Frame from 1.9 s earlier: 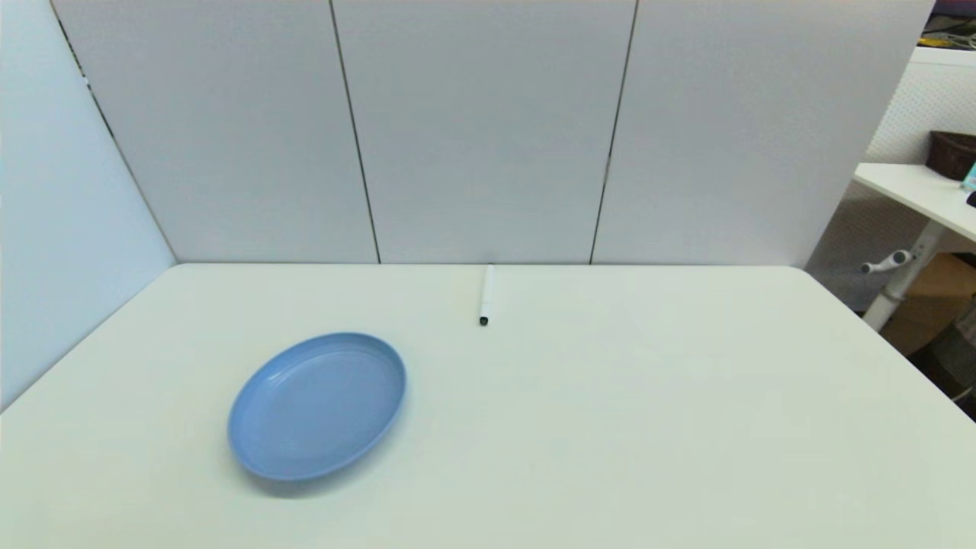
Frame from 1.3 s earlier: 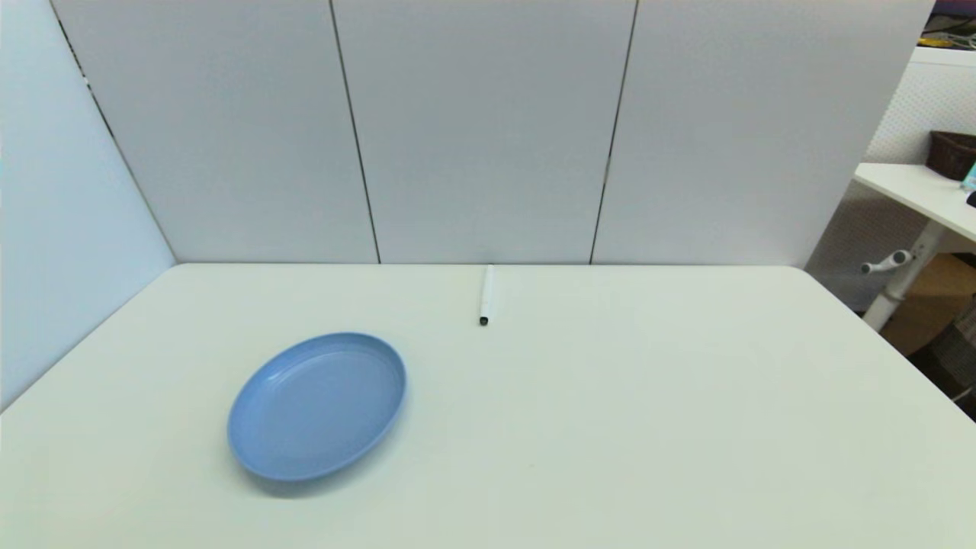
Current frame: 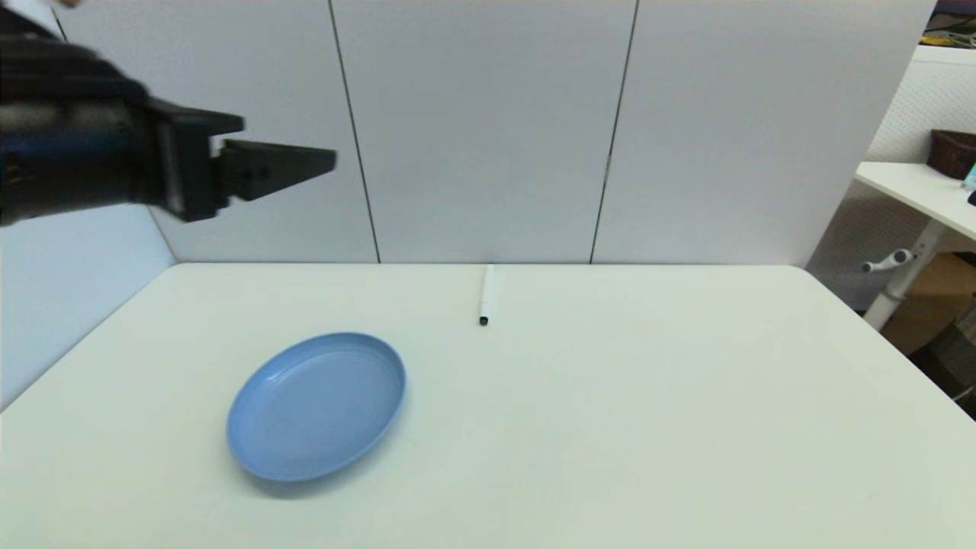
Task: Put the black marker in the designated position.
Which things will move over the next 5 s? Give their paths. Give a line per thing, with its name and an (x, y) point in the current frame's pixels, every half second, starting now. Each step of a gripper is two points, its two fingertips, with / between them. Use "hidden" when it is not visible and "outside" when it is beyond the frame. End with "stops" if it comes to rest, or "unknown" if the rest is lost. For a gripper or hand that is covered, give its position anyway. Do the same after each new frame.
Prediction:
white marker with black tip: (486, 294) (486, 294) (486, 294) (486, 294) hidden hidden hidden hidden hidden hidden (331, 232)
robot's left gripper: (235, 126)/(324, 161) (458, 185)/(533, 203) (452, 276)/(518, 277) (452, 294)/(514, 296) (453, 293)/(512, 303) (457, 297)/(515, 307) (474, 301)/(509, 307) (488, 299)/(494, 300) (447, 244)/(455, 244) (344, 261)/(351, 258) (324, 242)/(331, 243)

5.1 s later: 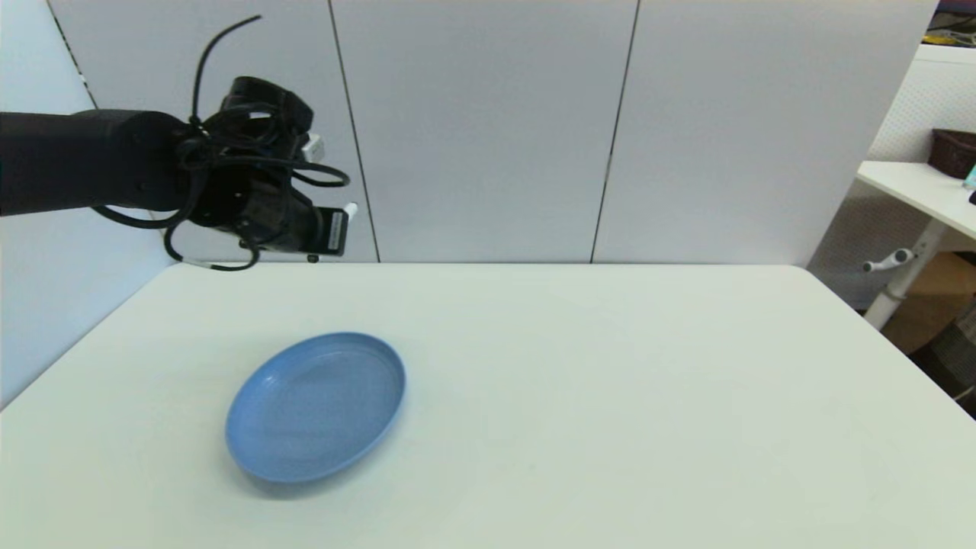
white marker with black tip: (331, 232) (372, 305) (349, 299) (354, 301) (357, 305) (360, 308) (368, 285) (375, 262) stops
robot's left gripper: (328, 250)/(335, 251) (337, 313)/(337, 320) (324, 294)/(323, 300) (331, 300)/(330, 306) (332, 293)/(332, 299) (337, 287)/(336, 305) (336, 262)/(337, 307) (218, 172)/(273, 219) (31, 349)/(139, 390) outside outside

